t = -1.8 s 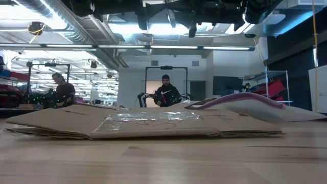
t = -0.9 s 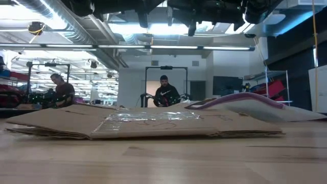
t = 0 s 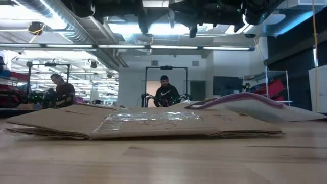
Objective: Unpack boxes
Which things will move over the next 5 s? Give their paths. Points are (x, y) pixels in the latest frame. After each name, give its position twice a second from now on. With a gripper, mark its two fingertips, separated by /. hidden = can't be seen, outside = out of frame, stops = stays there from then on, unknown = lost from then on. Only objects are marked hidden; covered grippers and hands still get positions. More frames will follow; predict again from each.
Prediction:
thin gray flat package: (171, 6) (168, 12) (160, 7) (160, 8) (160, 9) (160, 10) (159, 10) (159, 10) (158, 12) (158, 14) (158, 17)
robot's left gripper: (169, 10)/outside (169, 10)/outside (169, 11)/outside (169, 9)/outside (169, 5)/outside (171, 4)/outside (173, 4)/outside (173, 5)/outside stops
robot's right gripper: (169, 8)/(169, 13) (166, 14)/(166, 19) (158, 9)/(157, 14) (158, 10)/(157, 15) (158, 11)/(157, 16) (158, 10)/(157, 16) (158, 11)/(157, 16) stops

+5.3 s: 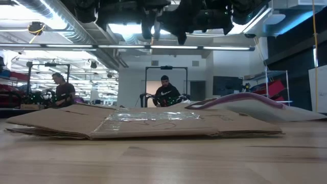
thin gray flat package: (158, 18) (160, 22) (162, 26) (162, 26) (163, 24) (163, 21) (165, 33) (168, 48) (170, 73) (176, 88) (173, 91)
robot's left gripper: (173, 13)/(173, 5) (175, 24)/(174, 17) (176, 25)/(175, 18) (176, 24)/(175, 17) (176, 26)/(175, 17) (176, 16)/(175, 6) (164, 38)/(164, 25) (159, 53)/(159, 42) (155, 60)/(157, 50) (159, 57)/(162, 49) (161, 55)/(164, 45)
robot's right gripper: (158, 19)/(157, 24) (160, 30)/(159, 34) (161, 31)/(161, 34) (162, 29)/(162, 32) (161, 26)/(161, 29) (161, 25)/(161, 29) (164, 37)/(165, 40) (166, 57)/(167, 59) (170, 83)/(170, 84) (177, 94)/(177, 95) (175, 105)/(175, 105)

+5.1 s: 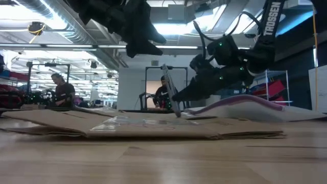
thin gray flat package: (172, 91) (177, 90) (174, 80) (182, 78) (189, 113) (181, 113) (179, 113) (175, 94) (171, 74) (171, 80) (166, 89)
flattened cardboard box: (144, 126) (162, 127) (166, 124) (166, 124) (163, 128) (147, 127) (147, 127) (149, 125) stops
robot's left gripper: (162, 54)/(165, 44) (159, 56)/(165, 48) (127, 95)/(135, 92) (137, 87)/(145, 83) (137, 87)/(144, 84) (136, 88)/(143, 85) (136, 88)/(143, 85) (140, 73)/(147, 68) (139, 48)/(144, 40) (139, 49)/(143, 42) (135, 56)/(139, 49)
robot's right gripper: (175, 103)/(175, 103) (180, 101)/(180, 101) (177, 86)/(177, 88) (189, 83)/(189, 84) (201, 119)/(200, 119) (195, 123)/(192, 123) (192, 123)/(191, 123) (190, 111)/(189, 111) (168, 78)/(169, 81) (171, 82)/(172, 85) (166, 94)/(166, 96)

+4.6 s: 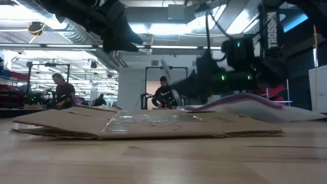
thin gray flat package: (171, 83) (165, 90) (161, 89) (156, 84) (152, 82) (152, 80) (153, 80) (152, 81) (153, 84) (154, 87) (154, 87)
flattened cardboard box: (150, 123) (150, 124) (147, 124) (142, 124) (138, 124) stops
robot's left gripper: (138, 50)/(142, 44) (132, 60)/(137, 52) (140, 70)/(146, 62) (144, 71)/(149, 62) (150, 63)/(156, 52) (156, 67)/(162, 56) (160, 55)/(166, 42) (161, 55)/(167, 41) (160, 29)/(163, 11) (129, 55)/(133, 42) (138, 67)/(144, 60)
robot's right gripper: (170, 86)/(172, 88) (164, 99)/(165, 101) (159, 95)/(159, 98) (156, 92)/(157, 95) (151, 90)/(151, 93) (151, 91)/(151, 94) (151, 89)/(151, 91) (151, 92)/(152, 94) (152, 98)/(153, 100) (152, 96)/(153, 97) (152, 96)/(154, 97)

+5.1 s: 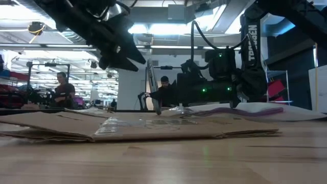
robot's left gripper: (138, 69)/(145, 63) (148, 63)/(155, 56) (152, 67)/(159, 58) (153, 64)/(161, 54) (159, 65)/(166, 53) (157, 67)/(164, 56) (136, 58)/(141, 51) (145, 45)/(145, 45) (161, 54)/(161, 54) (154, 63)/(154, 63) (156, 67)/(156, 67)

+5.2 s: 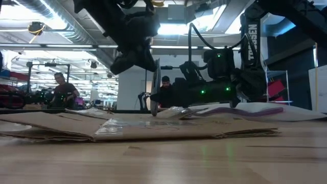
thin gray flat package: (156, 87) (156, 87) (156, 87) (156, 88) (156, 88) (156, 89) (156, 89) (156, 89) (155, 88) (153, 82) (152, 57)
robot's left gripper: (156, 69)/(156, 69) (156, 70)/(156, 70) (156, 70)/(156, 70) (157, 75)/(157, 75) (156, 76)/(156, 76) (154, 81)/(154, 81) (153, 83)/(153, 83) (153, 84)/(153, 84) (148, 91)/(148, 91) (161, 50)/(161, 50) (140, 2)/(140, 2)
robot's right gripper: (152, 99)/(154, 99) (152, 99)/(154, 99) (152, 99)/(154, 99) (152, 99)/(154, 99) (152, 99)/(154, 99) (152, 99)/(154, 99) (152, 99)/(154, 99) (152, 99)/(154, 99) (152, 98)/(154, 99) (150, 93)/(152, 94) (151, 63)/(153, 67)

